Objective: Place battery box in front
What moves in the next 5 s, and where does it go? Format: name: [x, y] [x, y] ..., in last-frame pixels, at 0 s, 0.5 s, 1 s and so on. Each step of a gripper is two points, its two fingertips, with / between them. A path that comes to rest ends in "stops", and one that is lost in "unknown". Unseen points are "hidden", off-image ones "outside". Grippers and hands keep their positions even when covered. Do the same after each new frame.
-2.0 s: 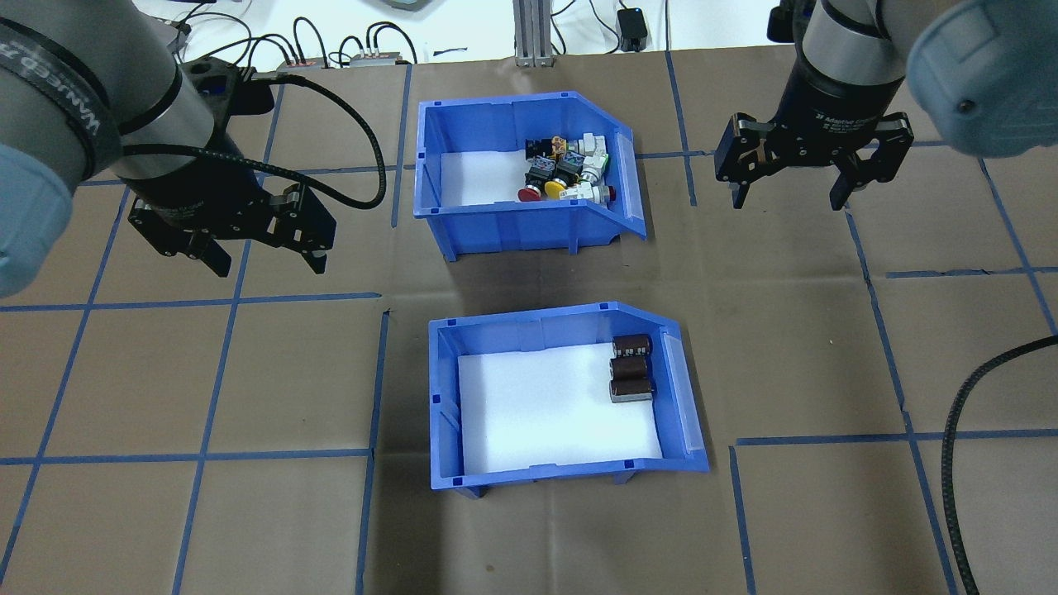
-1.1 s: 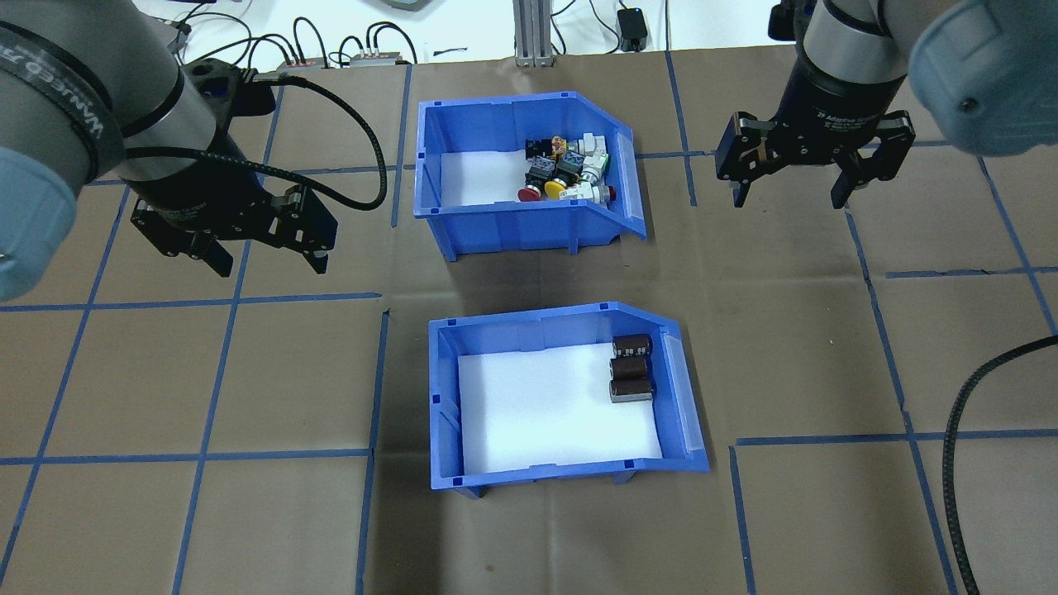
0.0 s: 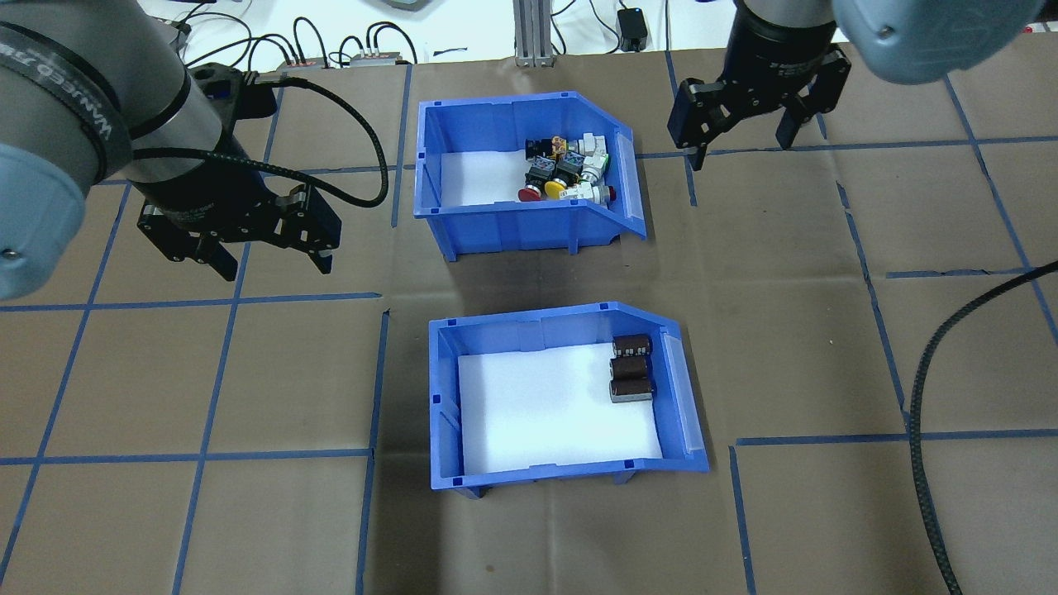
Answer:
blue bin with push buttons: [529, 174] [529, 174] [529, 174] [529, 174] [529, 174] [529, 174] [529, 174] [529, 171] [556, 143] [642, 105] [752, 111]
blue bin with black batteries: [564, 397] [564, 397] [564, 397] [564, 397] [564, 397] [564, 397] [564, 397] [564, 397] [564, 397] [563, 392] [543, 357]
robot's left gripper: [236, 273]/[324, 266] [252, 326]/[339, 297] [315, 455]/[379, 384] [354, 518]/[398, 435] [425, 541]/[447, 455] [484, 523]/[491, 441] [495, 508]/[499, 428] [513, 522]/[516, 443] [531, 511]/[530, 450] [536, 474]/[536, 474] [537, 441]/[537, 441]
robot's right gripper: [696, 164]/[778, 145] [613, 158]/[678, 119] [542, 173]/[578, 119] [493, 217]/[507, 159] [478, 237]/[486, 183] [498, 238]/[504, 186] [505, 233]/[507, 213] [508, 212]/[508, 212] [525, 186]/[525, 186] [621, 141]/[621, 141] [754, 139]/[754, 139]

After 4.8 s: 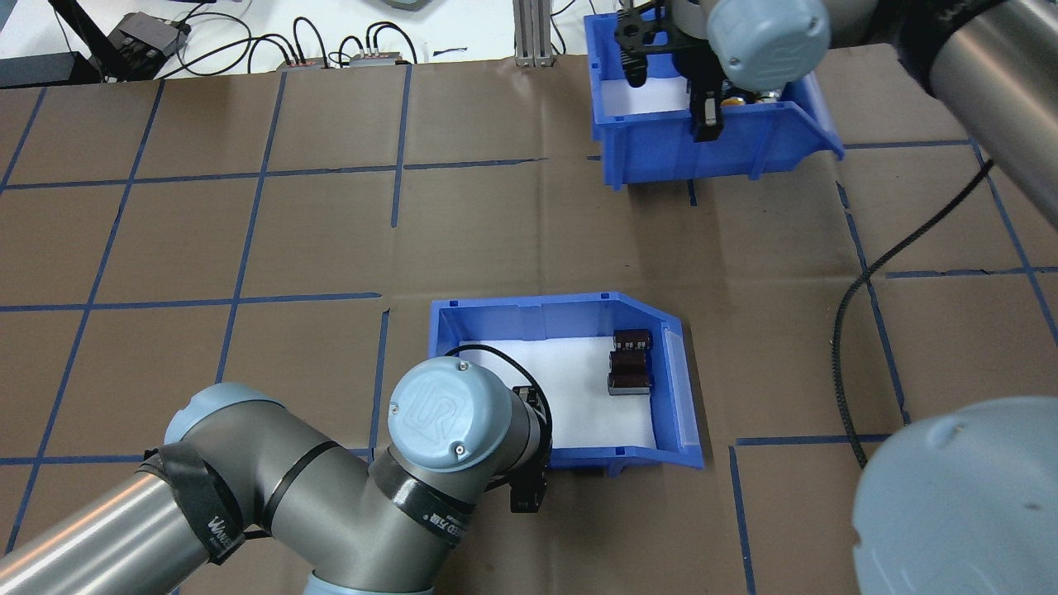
blue bin with push buttons: [712, 96] [799, 129] [835, 184] [835, 231] [832, 253] [826, 265] [821, 294] [796, 319] [744, 340] [682, 347] [622, 353]
blue bin with black batteries: [562, 382] [520, 326] [478, 248] [479, 174] [515, 147] [549, 158] [550, 168] stops
robot's left gripper: [543, 457]/[543, 457] [507, 408]/[507, 408] [450, 317]/[450, 317] [451, 229]/[451, 229] [490, 198]/[490, 198] [530, 205]/[530, 205] [540, 232]/[537, 183] [518, 241]/[516, 187] [427, 218]/[446, 164] [274, 180]/[336, 133] [207, 174]/[290, 162]
robot's right gripper: [697, 134]/[697, 134] [803, 162]/[803, 162] [842, 238]/[842, 238] [852, 295]/[852, 295] [855, 313]/[855, 313] [852, 326]/[852, 326] [846, 357]/[846, 357] [811, 385]/[811, 385] [741, 410]/[741, 410] [677, 421]/[677, 421] [606, 428]/[606, 428]

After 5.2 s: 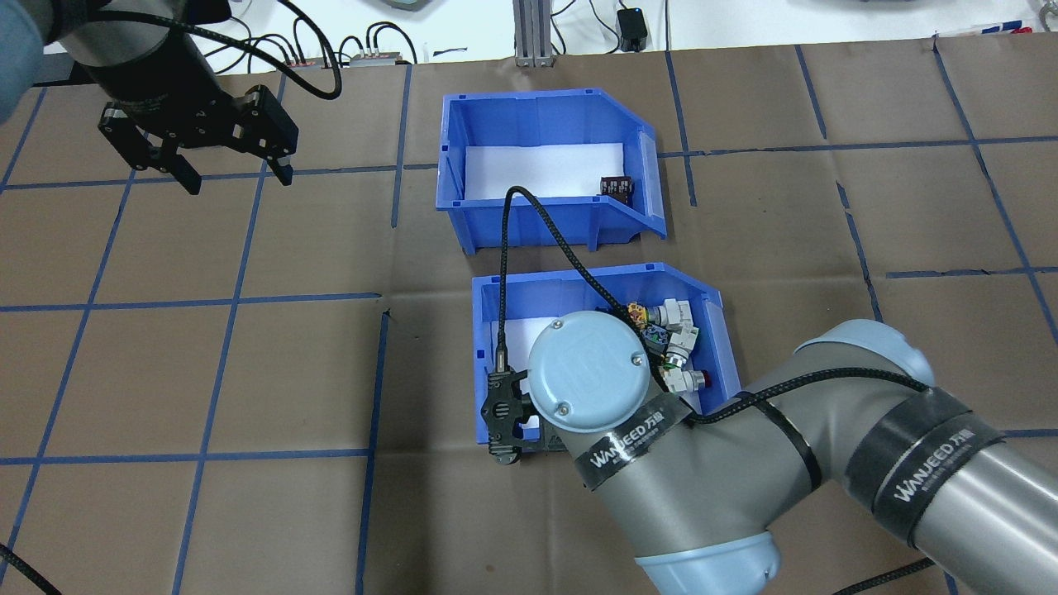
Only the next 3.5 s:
robot's left gripper: [200, 188]/[285, 180] [199, 223]/[285, 216] [206, 228]/[290, 221] [207, 228]/[291, 221] [206, 227]/[290, 221] [209, 225]/[293, 219] stops
robot's right gripper: [592, 433]/[591, 433] [586, 466]/[584, 416] [586, 469]/[584, 393] [606, 411]/[612, 333] [674, 299]/[703, 226] [724, 209]/[794, 167] [725, 154]/[812, 147] [727, 166]/[814, 174]

